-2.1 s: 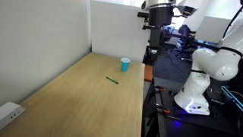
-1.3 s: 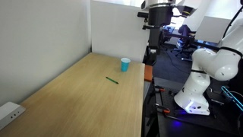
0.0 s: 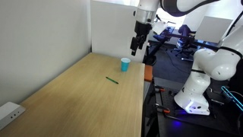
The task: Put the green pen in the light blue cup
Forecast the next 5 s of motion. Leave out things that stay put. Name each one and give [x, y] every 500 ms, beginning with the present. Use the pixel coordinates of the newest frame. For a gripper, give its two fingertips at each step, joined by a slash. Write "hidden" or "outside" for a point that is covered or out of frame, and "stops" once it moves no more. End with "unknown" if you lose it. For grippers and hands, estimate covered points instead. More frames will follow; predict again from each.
gripper: [139, 49]/[133, 55] [135, 51]/[128, 56] [134, 53]/[128, 57] [133, 54]/[127, 58] [129, 59]/[122, 62] [128, 64]/[122, 68] [125, 66]/[119, 70] [119, 68]/[113, 72] [116, 71]/[109, 74] [114, 73]/[107, 77] [113, 75]/[106, 78]

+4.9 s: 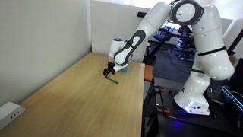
green pen: [112, 80] [112, 80] [112, 80] [112, 80] [112, 80] [112, 81] [112, 79] [112, 75] [113, 71] [115, 67] [115, 63]
gripper: [113, 74]/[106, 78] [113, 75]/[106, 79] [112, 76]/[106, 80] [111, 77]/[106, 79] [109, 78]/[107, 79] [109, 78]/[108, 79] [108, 77]/[108, 78] [110, 71]/[109, 72] [112, 66]/[111, 67] [113, 63]/[112, 63] [114, 58]/[113, 58]

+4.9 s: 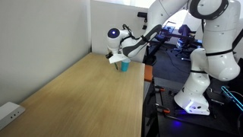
green pen: [115, 64] [115, 60] [115, 58] hidden hidden hidden hidden hidden hidden hidden hidden
gripper: [114, 59]/[113, 60] [115, 55]/[113, 55] [116, 53]/[115, 54] [116, 53]/[115, 54] [117, 53]/[116, 52] [121, 53]/[120, 53] [125, 53]/[123, 53] [128, 51]/[127, 50] [132, 48]/[131, 48] [135, 47]/[134, 47] [136, 45]/[135, 45]

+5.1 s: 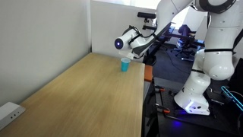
gripper: [136, 45]/[135, 45] [135, 45]/[134, 45] [136, 46]/[135, 46] [133, 46]/[132, 46] [130, 46]/[129, 45] [129, 48]/[128, 48] [129, 51]/[127, 51] [127, 53]/[126, 53] [126, 55]/[125, 54] [125, 56]/[124, 55] [125, 57]/[123, 57]

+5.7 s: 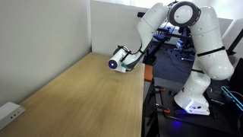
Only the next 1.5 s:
gripper: [126, 58]/[120, 56] [126, 57]/[120, 56] [125, 56]/[117, 54] [127, 53]/[118, 50]

